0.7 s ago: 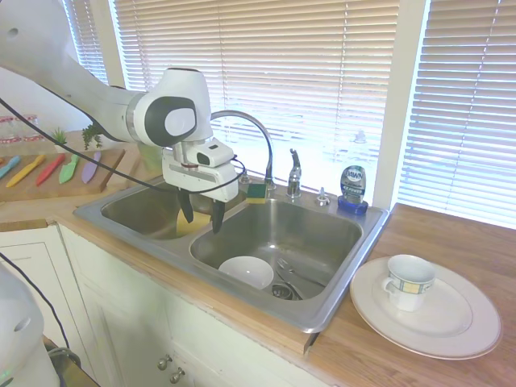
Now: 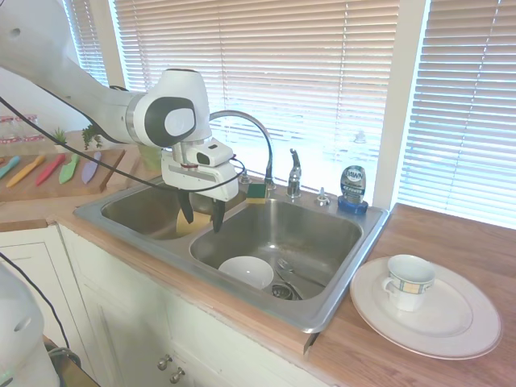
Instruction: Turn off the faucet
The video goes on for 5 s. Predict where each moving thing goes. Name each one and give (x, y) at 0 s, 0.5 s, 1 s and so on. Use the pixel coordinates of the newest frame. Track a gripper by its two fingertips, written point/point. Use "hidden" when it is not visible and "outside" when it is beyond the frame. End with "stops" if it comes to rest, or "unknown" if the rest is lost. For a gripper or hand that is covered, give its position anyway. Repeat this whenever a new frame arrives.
chrome faucet handle: (296, 162) (296, 162) (296, 162) (296, 162) (296, 162) (296, 162) (296, 162) (295, 164) (291, 170) stops
gripper: (218, 228)/(193, 219) (215, 226)/(198, 220) (213, 223)/(206, 220) (235, 194)/(235, 194) (268, 160)/(268, 160) (285, 144)/(285, 144) (293, 137)/(293, 137) (294, 146)/(294, 146) (289, 158)/(289, 158) (286, 162)/(286, 162) (269, 168)/(269, 168)

